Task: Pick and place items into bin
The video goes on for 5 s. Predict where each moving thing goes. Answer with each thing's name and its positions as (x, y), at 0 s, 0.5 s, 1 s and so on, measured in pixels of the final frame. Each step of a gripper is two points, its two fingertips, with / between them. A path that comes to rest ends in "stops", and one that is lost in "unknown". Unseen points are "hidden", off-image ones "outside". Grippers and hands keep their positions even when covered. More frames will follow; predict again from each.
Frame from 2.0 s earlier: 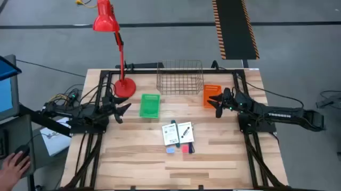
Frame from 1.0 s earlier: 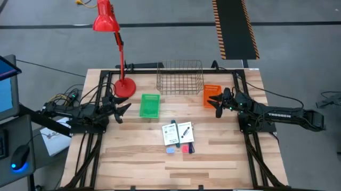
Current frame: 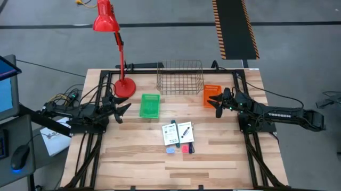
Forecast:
robot's right gripper: (207, 100)/(208, 97) (207, 100)/(208, 98) (207, 100)/(208, 97) (207, 97)/(207, 95) (208, 94)/(207, 94) (206, 105)/(205, 105) (197, 118)/(198, 118) (193, 128)/(195, 128) (191, 132)/(194, 132) (188, 134)/(192, 134) (188, 134)/(192, 133)

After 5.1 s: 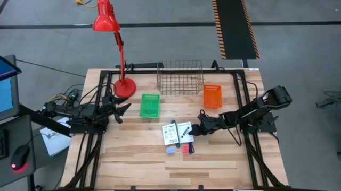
white box with watch picture: (185, 133) (185, 133) (185, 133) (185, 131) (187, 119) (190, 106) (200, 100) (210, 97) (214, 96) stops
robot's right gripper: (188, 134)/(192, 133) (190, 134)/(191, 133) (189, 135)/(190, 135) (189, 133)/(190, 133) (189, 123)/(190, 123) (193, 108)/(194, 108) (206, 101)/(207, 102) (216, 99)/(216, 100) (220, 98)/(221, 98) stops

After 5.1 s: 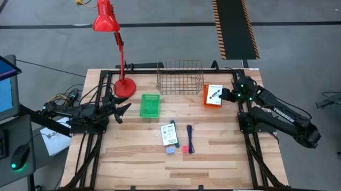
robot's left gripper: (129, 98)/(131, 104) (129, 98)/(131, 104) (129, 98)/(131, 104) (129, 98)/(131, 104) (129, 98)/(131, 104) (130, 100)/(131, 104) (133, 114)/(131, 115) (134, 116)/(133, 117) (134, 116)/(133, 116) (134, 122)/(134, 122) (139, 130)/(139, 130)
robot's right gripper: (219, 96)/(220, 97) (218, 96)/(220, 97) (217, 88)/(219, 89) (208, 98)/(209, 98) (198, 113)/(200, 112) (189, 119)/(190, 118) (188, 120)/(190, 120) stops

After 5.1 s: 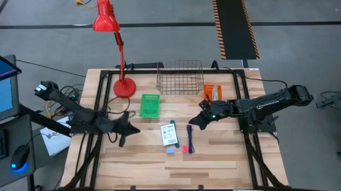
robot's left gripper: (141, 132)/(141, 132) (147, 137)/(147, 137) (154, 143)/(154, 143) (157, 140)/(157, 140) (158, 136)/(158, 136) stops
robot's right gripper: (189, 123)/(190, 121) (189, 122)/(190, 121) (189, 122)/(190, 121) (191, 126)/(193, 125) (192, 127)/(193, 126) (184, 130)/(186, 129) (184, 129)/(186, 128) (184, 129)/(186, 128) (184, 129)/(186, 128) (182, 131)/(184, 130) (180, 130)/(183, 128)

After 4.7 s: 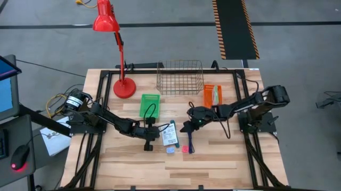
robot's right gripper: (180, 131)/(183, 130) (180, 132)/(183, 130) (177, 132)/(180, 131) (178, 132)/(180, 131) (177, 132)/(180, 130) (177, 131)/(180, 130) (176, 131)/(179, 129) (176, 129)/(179, 127) (175, 127)/(178, 126) (175, 129)/(178, 128) (172, 135)/(175, 133)

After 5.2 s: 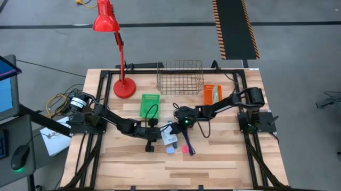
white box with barcode label: (168, 134) (168, 133) (172, 132) (181, 120) (195, 106) (208, 97) (213, 92) (215, 92) (213, 94) stops
robot's left gripper: (161, 138)/(161, 138) (162, 138)/(162, 138) (162, 138)/(162, 138) (161, 130)/(161, 130) (151, 113)/(151, 113) (147, 99)/(147, 99) (145, 99)/(145, 99) (146, 99)/(146, 99) (146, 99)/(146, 99) (146, 99)/(146, 99) (144, 101)/(144, 101)
robot's right gripper: (170, 134)/(173, 133) (172, 135)/(172, 135) (176, 133)/(176, 133) (185, 121)/(185, 121) (200, 108)/(201, 108) (211, 98)/(212, 98) (216, 94)/(216, 94) (218, 94)/(218, 94) (215, 95)/(217, 95) (211, 95)/(217, 95) (202, 90)/(207, 89)

